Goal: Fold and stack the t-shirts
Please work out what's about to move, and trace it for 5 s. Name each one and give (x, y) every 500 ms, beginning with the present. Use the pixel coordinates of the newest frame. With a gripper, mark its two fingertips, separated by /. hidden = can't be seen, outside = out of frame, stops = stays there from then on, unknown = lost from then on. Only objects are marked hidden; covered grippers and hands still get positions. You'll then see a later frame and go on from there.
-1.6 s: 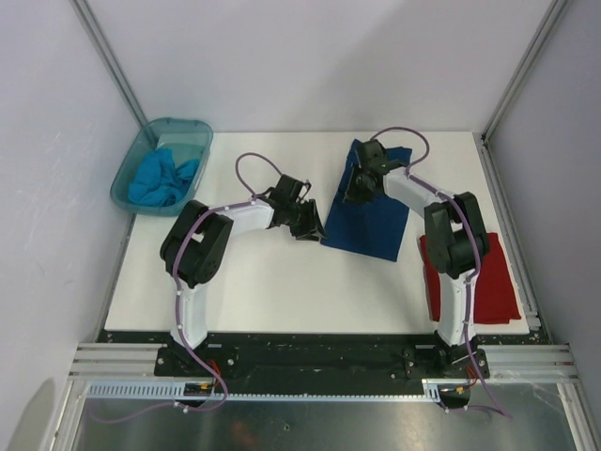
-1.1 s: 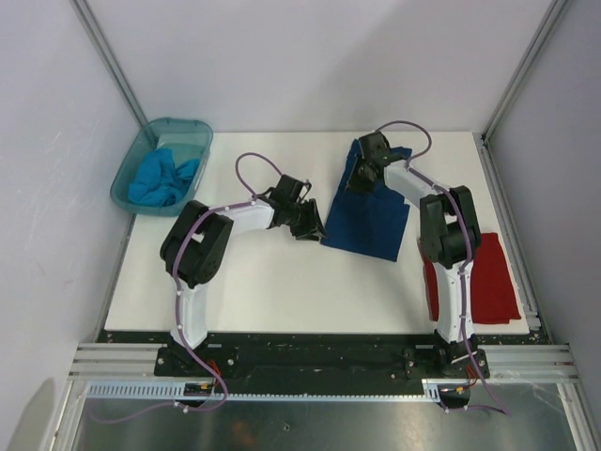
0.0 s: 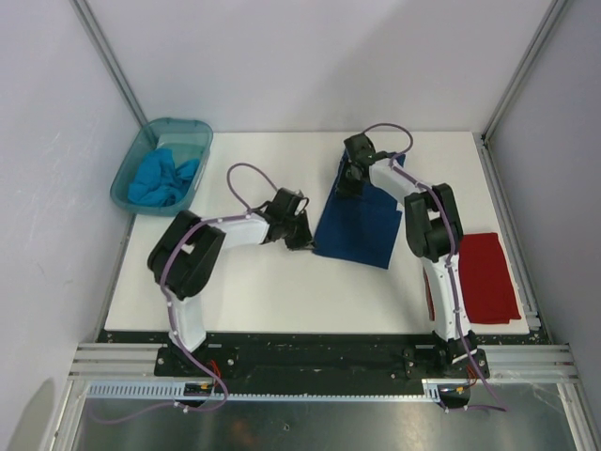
navy printed t-shirt: (362, 208) (349, 221) (337, 235) (337, 235) (337, 235) (337, 235) (337, 241) (339, 231) (340, 214) (339, 200) (339, 194)
robot's left gripper: (317, 247)/(317, 247) (294, 277)/(294, 277) (295, 283)/(295, 283) (297, 284)/(297, 284) (297, 284)/(297, 284) (297, 285)/(297, 285) (297, 292)/(297, 292) (299, 281)/(299, 281) (311, 189)/(311, 189) (308, 179)/(308, 179) (286, 171)/(298, 162)
robot's right gripper: (337, 196)/(339, 197) (321, 211)/(330, 213) (364, 262)/(373, 265) (366, 299)/(374, 303) (368, 296)/(375, 301) (366, 298)/(369, 299) (373, 299)/(373, 299) (381, 278)/(381, 278) (385, 198)/(385, 198) (368, 173)/(368, 173) (366, 158)/(374, 162)

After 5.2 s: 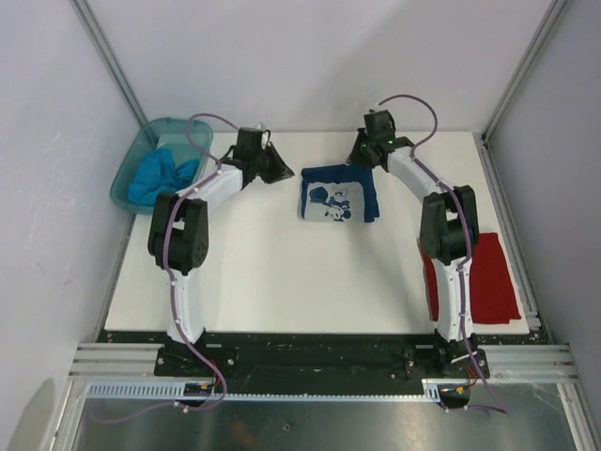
navy printed t-shirt: (339, 194) (339, 194) (339, 194) (339, 194) (339, 194) (339, 194) (339, 194) (339, 194) (324, 200) (293, 213) (282, 218)
folded red t-shirt: (469, 278) (469, 278) (469, 278) (469, 278) (469, 278) (469, 278) (469, 278) (467, 277) (450, 263) (424, 246) (414, 240)
robot's left gripper: (293, 175)/(294, 175) (307, 209)/(307, 209) (305, 215)/(305, 215) (303, 216)/(307, 214) (295, 199)/(302, 194) (294, 198)/(302, 192) (294, 209)/(304, 202) (302, 221)/(311, 216) (300, 218)/(300, 218) (258, 239)/(258, 239) (246, 245)/(246, 245)
robot's right gripper: (348, 162)/(350, 163) (316, 176)/(318, 177) (315, 161)/(320, 165) (350, 153)/(357, 158) (407, 215)/(419, 222) (418, 237)/(430, 242) (421, 242)/(429, 245) (423, 243)/(423, 243) (407, 232)/(407, 232) (381, 219)/(381, 219) (354, 198)/(369, 204)

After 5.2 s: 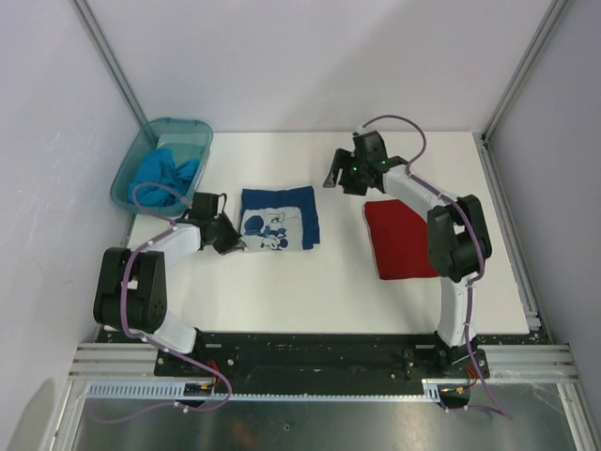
navy printed t-shirt: (279, 220) (279, 220) (279, 220) (282, 220) (289, 218) (310, 211) (363, 212) (407, 212) (412, 209) (414, 225) (413, 233)
robot's left gripper: (243, 245)/(243, 245) (242, 244)/(242, 244) (243, 244)/(243, 244) (247, 243)/(247, 243) (256, 235)/(256, 235) (278, 230)/(278, 230) (336, 229)/(336, 229) (376, 227)/(376, 227) (381, 222)/(381, 222) (382, 253)/(382, 253) (380, 259)/(380, 259)
robot's right gripper: (325, 186)/(343, 192) (303, 197)/(321, 201) (295, 203)/(309, 205) (304, 204)/(304, 204) (310, 199)/(310, 199) (324, 192)/(324, 192) (386, 189)/(386, 189) (432, 192)/(432, 192) (433, 187)/(433, 187) (433, 206)/(433, 206) (435, 208)/(439, 211)

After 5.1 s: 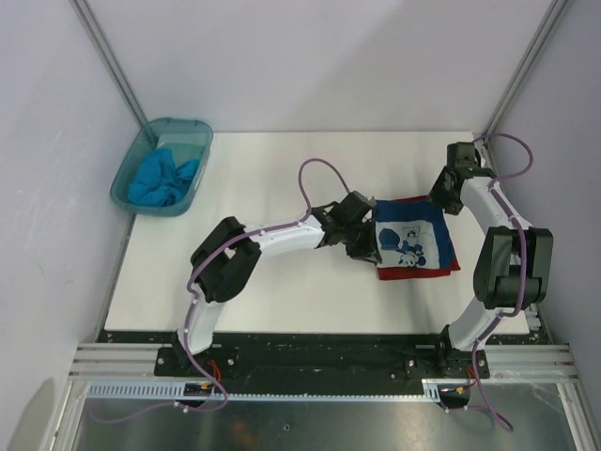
navy printed t-shirt: (412, 234) (409, 234) (409, 234) (409, 234) (409, 234) (409, 234) (418, 242) (446, 265) (469, 282) stops
folded red t-shirt: (410, 238) (410, 238) (410, 238) (410, 238) (410, 238) (410, 238) (419, 245) (446, 269) (468, 285) stops
robot's left gripper: (379, 262)/(381, 262) (359, 262)/(373, 261) (335, 243)/(349, 240) (323, 239)/(335, 236) (306, 233)/(319, 230) (301, 231)/(313, 228) (301, 231)/(313, 228) (300, 235)/(312, 231) (300, 236)/(312, 233) (299, 237)/(311, 234) (283, 237)/(306, 233)
robot's right gripper: (434, 204)/(445, 211) (426, 197)/(439, 204) (397, 244)/(407, 250) (388, 233)/(401, 240) (354, 193)/(367, 198) (349, 196)/(362, 201) (359, 208)/(371, 214) (387, 231)/(399, 238) (413, 240)/(425, 249) (401, 218)/(414, 227) (362, 212)/(382, 221)

